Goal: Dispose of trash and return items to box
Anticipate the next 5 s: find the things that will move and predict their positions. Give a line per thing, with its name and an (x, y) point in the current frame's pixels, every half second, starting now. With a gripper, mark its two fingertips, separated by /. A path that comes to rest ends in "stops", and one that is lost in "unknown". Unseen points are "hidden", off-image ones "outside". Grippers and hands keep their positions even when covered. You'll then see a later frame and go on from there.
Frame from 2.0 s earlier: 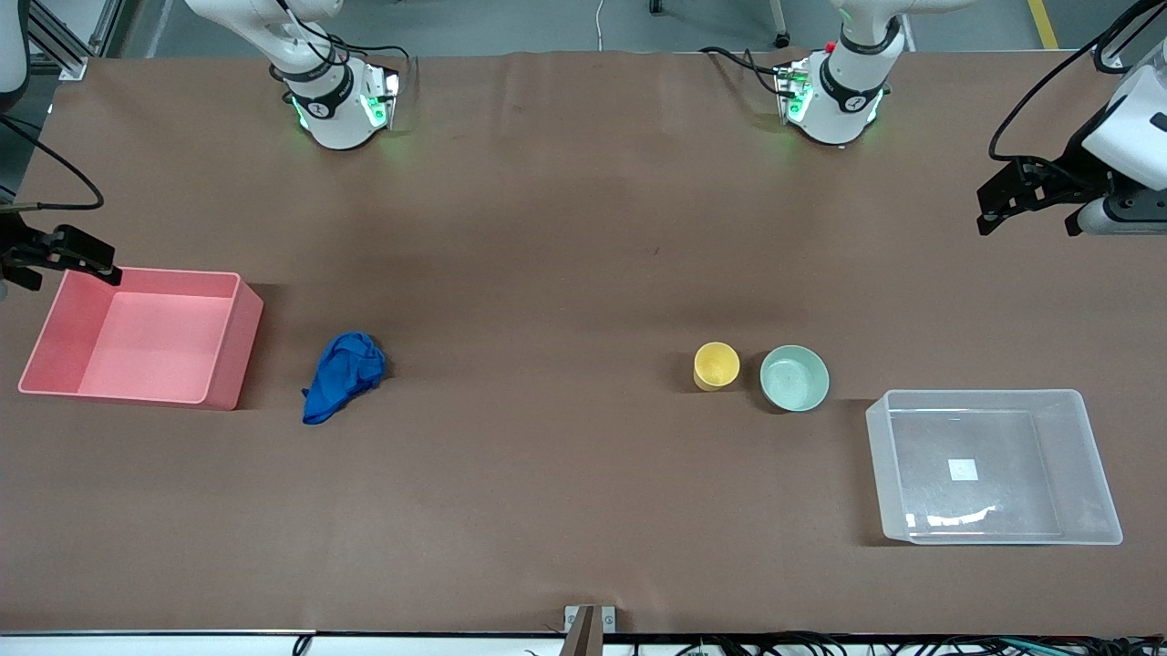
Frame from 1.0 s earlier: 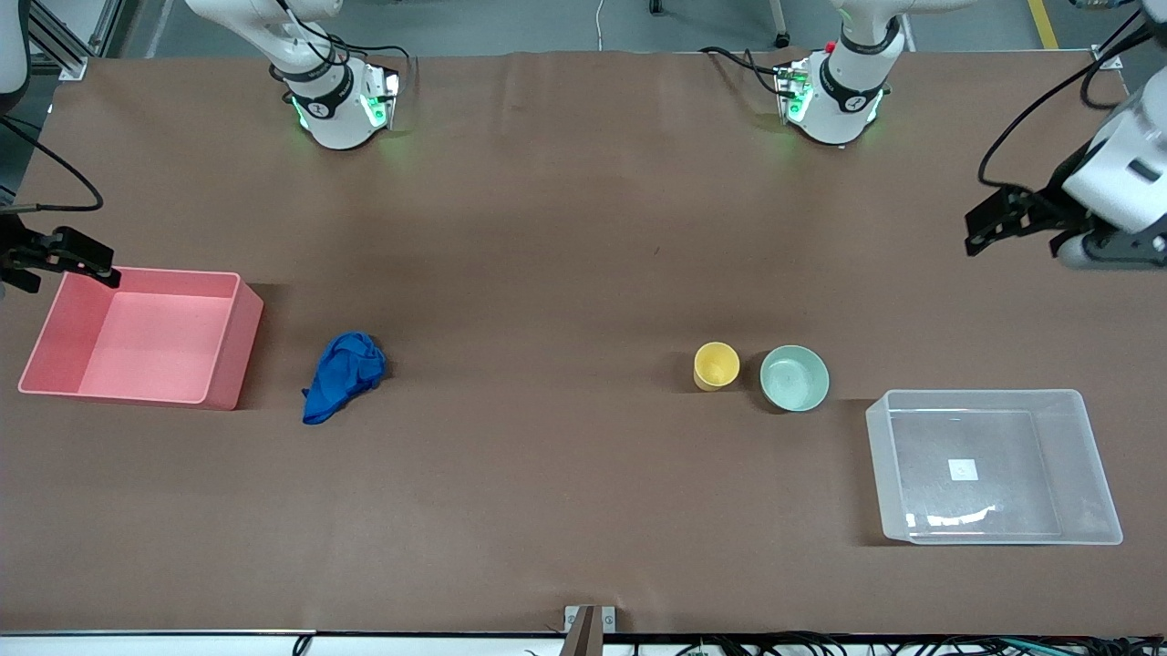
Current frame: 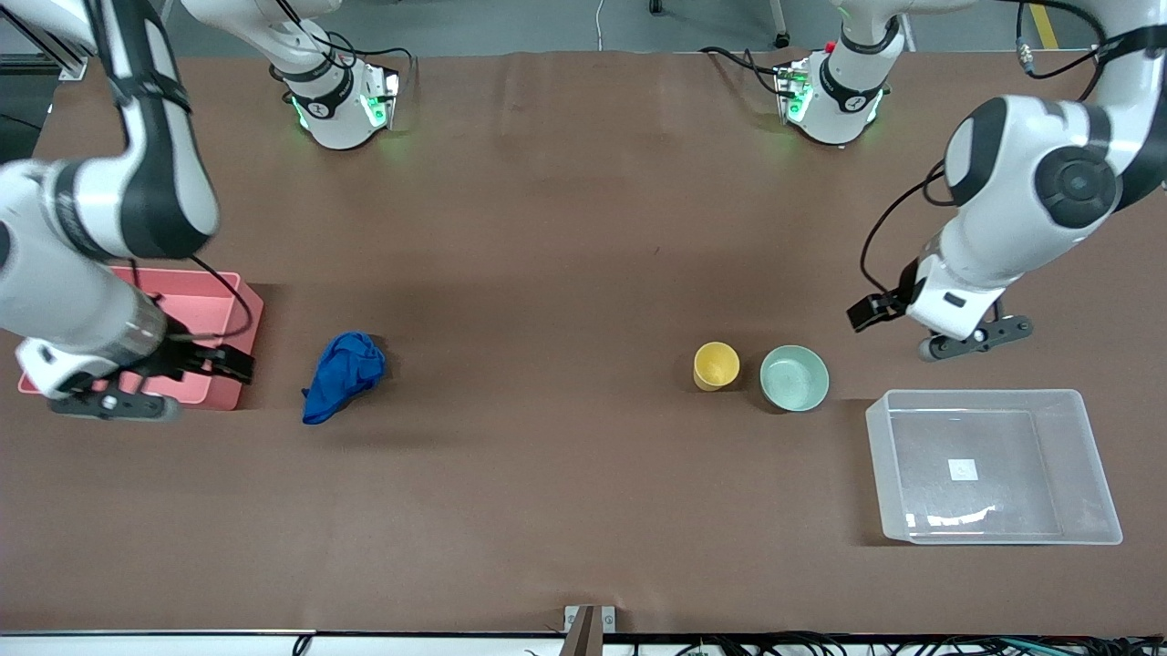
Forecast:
blue cloth: (345, 375) (345, 375) (345, 375) (345, 375) (330, 381) (309, 389) (238, 354) (160, 317) (137, 331) (159, 351) (160, 352)
green bowl: (795, 377) (795, 377) (795, 377) (795, 377) (794, 384) (793, 394) (843, 401) (946, 432) (966, 442) (949, 445) (933, 445)
robot's left gripper: (857, 326)/(912, 312) (819, 350)/(859, 330) (804, 368)/(835, 349) (802, 370)/(829, 354) (804, 371)/(819, 362) (814, 379)/(815, 379) (869, 383)/(870, 382) (977, 422)/(978, 421) (999, 440)/(1000, 439) (981, 442)/(982, 442) (966, 442)/(975, 441)
robot's right gripper: (183, 375)/(245, 378) (251, 404)/(304, 408) (289, 391)/(335, 398) (312, 385)/(343, 391) (330, 389)/(332, 389) (297, 385)/(299, 385) (209, 350)/(212, 350) (128, 312)/(130, 313) (101, 321)/(105, 320) (92, 327)/(119, 326) (46, 345)/(104, 340)

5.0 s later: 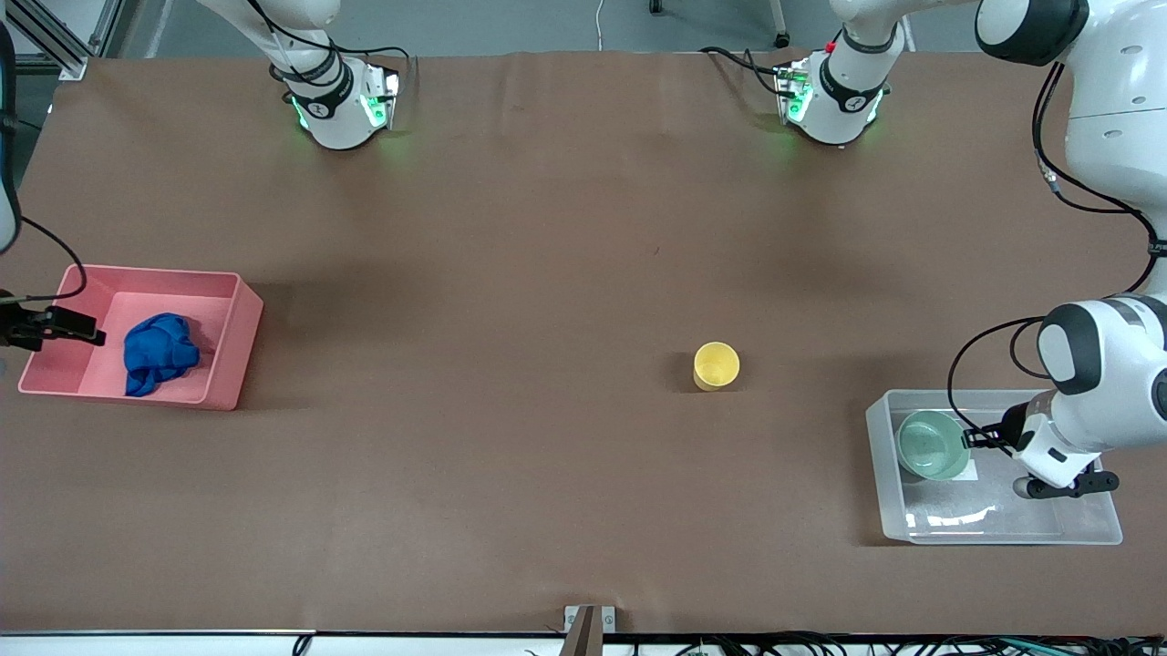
yellow cup: (717, 366) (717, 366) (717, 366) (717, 366) (717, 366) (716, 366) (714, 370) (810, 381) (857, 400) (904, 420) (946, 438)
robot's left gripper: (966, 444)/(978, 442) (984, 457)/(1035, 451) (905, 402)/(963, 390) (786, 365)/(839, 350) (736, 365)/(775, 351) (722, 363)/(747, 355) (723, 366)/(724, 366) (819, 378)/(821, 377) (981, 401)/(983, 401) (988, 432)/(989, 432) (961, 440)/(964, 440)
robot's right gripper: (42, 345)/(101, 340) (20, 304)/(94, 302) (24, 245)/(102, 243) outside/(73, 234) (24, 254)/(103, 251) (33, 256)/(110, 254) (30, 256)/(108, 254) (26, 257)/(104, 255) (16, 258)/(94, 257) (17, 264)/(96, 262) (24, 266)/(102, 264)

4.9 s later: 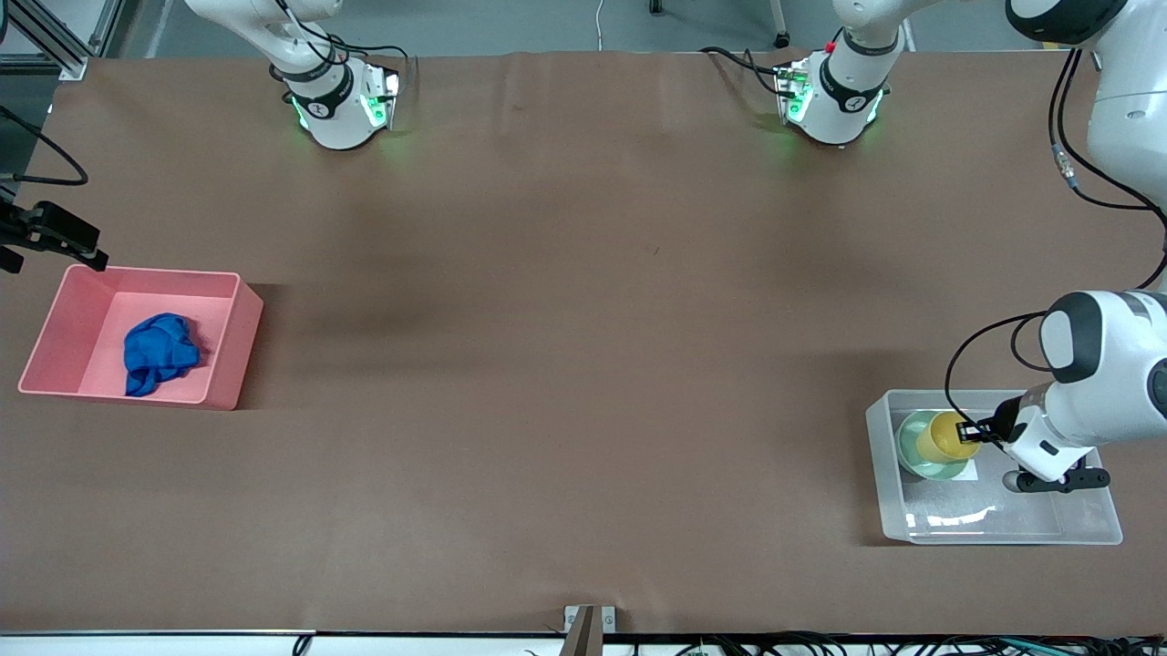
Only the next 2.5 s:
robot's left gripper: (962, 439)/(965, 438) (959, 448)/(987, 447) (1005, 420)/(1073, 420) (1020, 350)/(1097, 350) (1023, 283)/(1109, 284) (1017, 252)/(1102, 251)

